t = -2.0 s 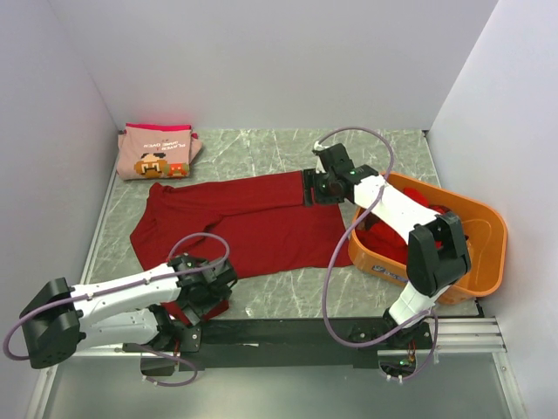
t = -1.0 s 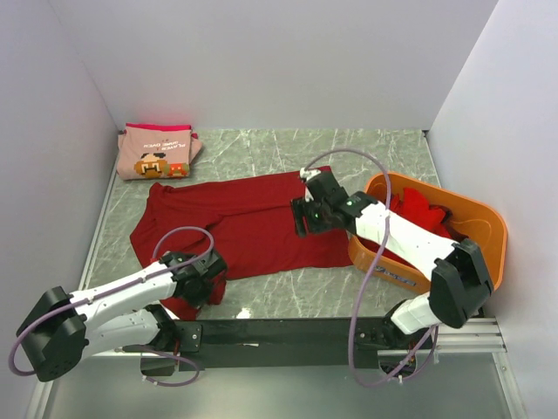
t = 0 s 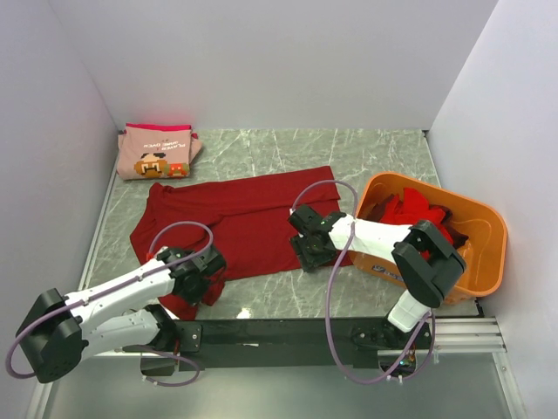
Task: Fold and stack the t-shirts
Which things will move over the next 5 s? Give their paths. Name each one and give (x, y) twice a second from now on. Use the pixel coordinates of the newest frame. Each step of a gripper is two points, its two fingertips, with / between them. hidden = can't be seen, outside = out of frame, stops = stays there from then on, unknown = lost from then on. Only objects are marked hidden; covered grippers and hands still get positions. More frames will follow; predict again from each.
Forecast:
dark red t-shirt: (237, 230) (237, 230) (236, 226) (237, 221) (238, 214) stops
robot's left gripper: (198, 296)/(198, 296) (195, 286)/(195, 286) (191, 276)/(191, 276) (183, 253)/(183, 253) (181, 212)/(185, 209) (165, 210)/(188, 194) (168, 238)/(190, 218) (167, 242)/(187, 223) (159, 243)/(178, 224) (154, 239)/(173, 220) (154, 232)/(171, 213)
robot's right gripper: (307, 269)/(323, 262) (316, 262)/(316, 262) (316, 255)/(316, 255) (310, 230)/(310, 230) (306, 209)/(306, 209) (312, 207)/(323, 202) (310, 225)/(321, 220) (321, 219)/(321, 219) (335, 224)/(335, 224) (340, 201)/(340, 201) (333, 182)/(345, 177)

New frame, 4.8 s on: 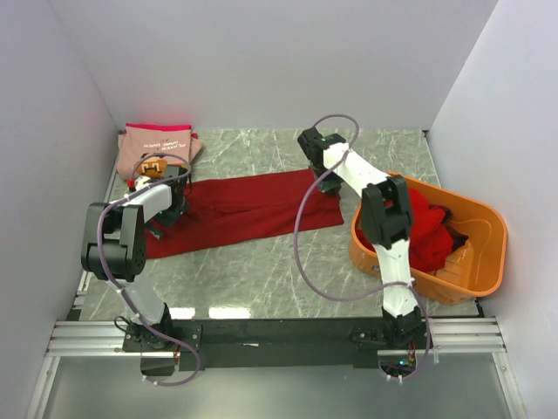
dark red t-shirt: (239, 210) (239, 210) (239, 210) (251, 228) (264, 240) (268, 231) (265, 220) stops
robot's left gripper: (154, 236)/(172, 217) (154, 231)/(171, 212) (157, 233)/(174, 214) (168, 229)/(186, 210) (215, 193)/(237, 182) (238, 167)/(259, 156) (243, 149)/(260, 135) (227, 137)/(250, 121) (228, 283)/(256, 273) (211, 306)/(236, 293) (224, 294)/(234, 288)
robot's right gripper: (335, 194)/(336, 193) (318, 188)/(336, 182) (288, 198)/(305, 193) (294, 241)/(312, 236) (271, 306)/(285, 293) (246, 314)/(257, 300) (247, 294)/(262, 281) (270, 263)/(289, 255) (289, 286)/(307, 279) (295, 298)/(311, 292) (299, 300)/(309, 296)

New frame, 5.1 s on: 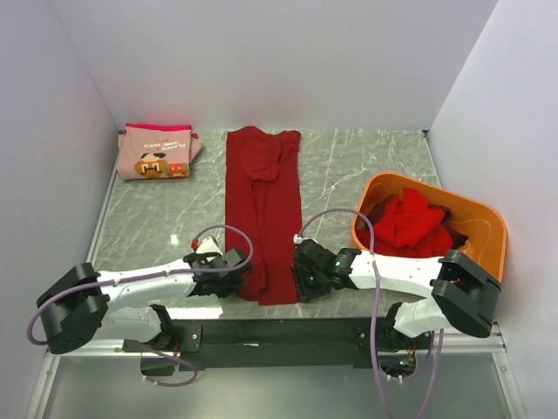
dark red t-shirt: (264, 216) (263, 216) (261, 215) (260, 206) (259, 196) (259, 192) stops
robot's left gripper: (233, 288)/(237, 286) (236, 290)/(236, 290) (226, 301)/(226, 301) (229, 257)/(229, 257) (225, 211)/(225, 211) (230, 198)/(230, 198) (214, 194)/(235, 179) (210, 223)/(232, 207) (230, 232)/(250, 218) stops
robot's right gripper: (298, 299)/(308, 296) (301, 299)/(301, 299) (300, 301)/(300, 301) (292, 248)/(292, 248) (290, 210)/(290, 210) (291, 199)/(291, 199) (282, 186)/(297, 187) (268, 214)/(286, 212) (255, 215)/(273, 215) (254, 174)/(271, 176) (261, 203)/(278, 205)

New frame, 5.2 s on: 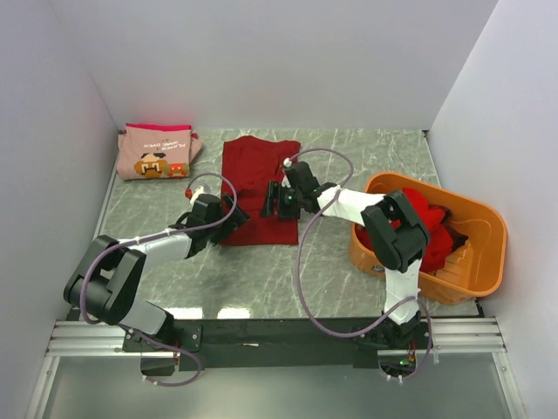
dark red t-shirt: (260, 191) (256, 192) (251, 192) (248, 193) (248, 193) (248, 193) (250, 204) (253, 220) (253, 206) (253, 199) (252, 192)
robot's left gripper: (228, 233)/(248, 218) (227, 233)/(247, 219) (225, 234)/(245, 220) (210, 242)/(232, 226) (210, 247)/(223, 236) (218, 242)/(218, 242) (219, 255)/(219, 255) (215, 265)/(215, 265) (214, 217)/(214, 217) (207, 185)/(207, 185) (205, 179)/(219, 168)
robot's right gripper: (260, 215)/(277, 217) (248, 192)/(264, 194) (259, 152)/(275, 157) (278, 199)/(296, 202) (283, 231)/(296, 232) (286, 237)/(296, 237) (291, 249)/(291, 249) (299, 254)/(299, 254) (299, 198)/(299, 198) (287, 165)/(287, 165) (286, 161)/(288, 162)

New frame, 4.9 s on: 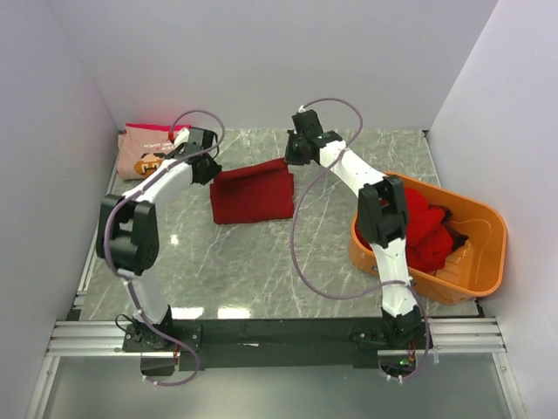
dark red t-shirt: (252, 193) (255, 189) (255, 189) (255, 189) (250, 186) (222, 167) (188, 138) (171, 130) (160, 137) (157, 152) (157, 152)
robot's left gripper: (210, 177)/(215, 174) (203, 177)/(225, 163) (208, 198)/(231, 187) (221, 194)/(233, 189) (221, 185)/(221, 185) (194, 150)/(194, 150) (174, 111)/(174, 111) (168, 107)/(168, 107) (140, 110)/(140, 110) (111, 132)/(137, 132) (118, 119)/(147, 106)
robot's right gripper: (286, 162)/(286, 162) (281, 152)/(301, 156) (287, 193)/(309, 192) (310, 199)/(334, 199) (314, 207)/(339, 207) (316, 206)/(340, 206) (317, 205)/(341, 205) stops

